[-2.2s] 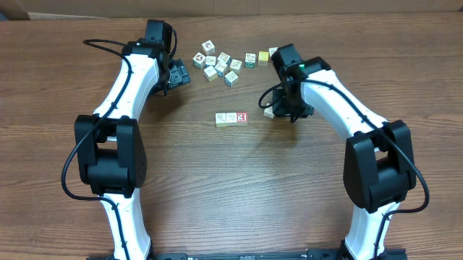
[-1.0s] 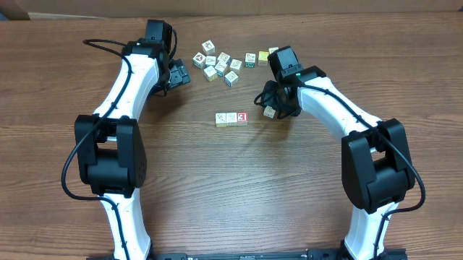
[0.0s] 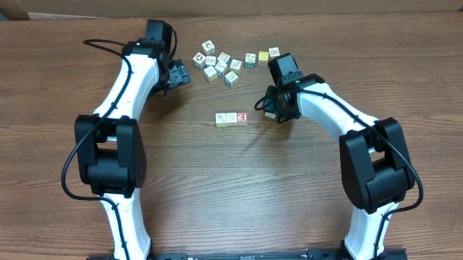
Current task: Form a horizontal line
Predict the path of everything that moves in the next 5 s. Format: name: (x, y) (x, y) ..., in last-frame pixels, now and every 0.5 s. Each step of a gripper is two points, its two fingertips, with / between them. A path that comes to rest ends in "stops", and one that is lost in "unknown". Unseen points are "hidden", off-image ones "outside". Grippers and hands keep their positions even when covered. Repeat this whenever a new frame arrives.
cream wooden picture block: (271, 113) (273, 114) (274, 116) (269, 115) (266, 115) (264, 115) (263, 115) (260, 115) stops
robot's right gripper: (270, 106)/(280, 109) (272, 111)/(282, 113) (274, 112)/(280, 114) (267, 112)/(273, 114) (265, 111)/(271, 113) (261, 112)/(268, 113) (260, 111)/(267, 112) (256, 111)/(263, 111) (255, 110)/(264, 111) (256, 106)/(269, 107) (261, 101)/(268, 101)

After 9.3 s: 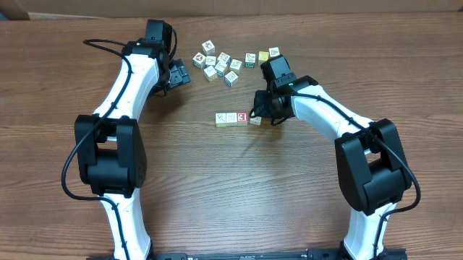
robot's right gripper: (260, 110)/(264, 110) (259, 104)/(265, 105) (268, 108)/(274, 108) (264, 111)/(270, 112) (264, 113)/(270, 113) (266, 117)/(272, 118) (265, 117)/(270, 118) (263, 117)/(268, 118) stops

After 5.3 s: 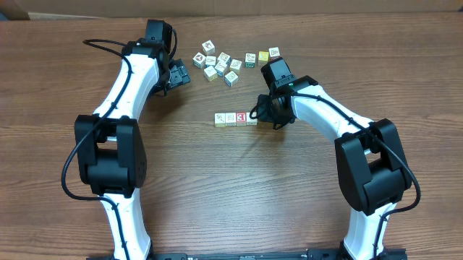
robot's right gripper: (263, 116)/(269, 117) (271, 113)/(278, 113) (275, 113)/(282, 114) (300, 127)/(300, 127) (273, 145)/(273, 145) (229, 155)/(229, 155) (216, 152)/(216, 152) (220, 148)/(220, 148) (217, 143)/(217, 143) (223, 138)/(223, 138) (223, 136)/(223, 136)

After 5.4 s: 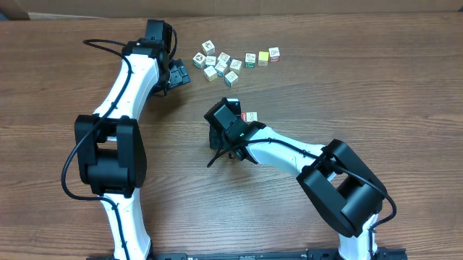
robot's right gripper: (221, 135)/(221, 135) (219, 131)/(220, 131) (220, 130)/(221, 129) (219, 129)/(221, 129) (219, 129)/(221, 129) (219, 128)/(221, 128) (218, 132)/(222, 132) (246, 126)/(249, 126) (283, 120)/(291, 123) (281, 105)/(283, 105) (316, 96)/(334, 105)

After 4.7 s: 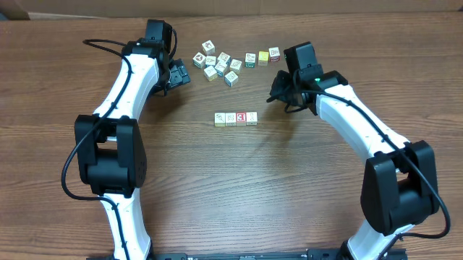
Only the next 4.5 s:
robot's left gripper: (150, 93)/(180, 80) (150, 93)/(180, 80) (150, 93)/(180, 80) (176, 112)/(191, 105) (202, 115)/(202, 115) (205, 108)/(205, 108) (201, 110)/(201, 110) (205, 116)/(205, 116) (212, 115)/(212, 115) (212, 115)/(212, 115)
robot's right gripper: (280, 91)/(284, 92) (336, 96)/(365, 114) (345, 96)/(373, 116) stops

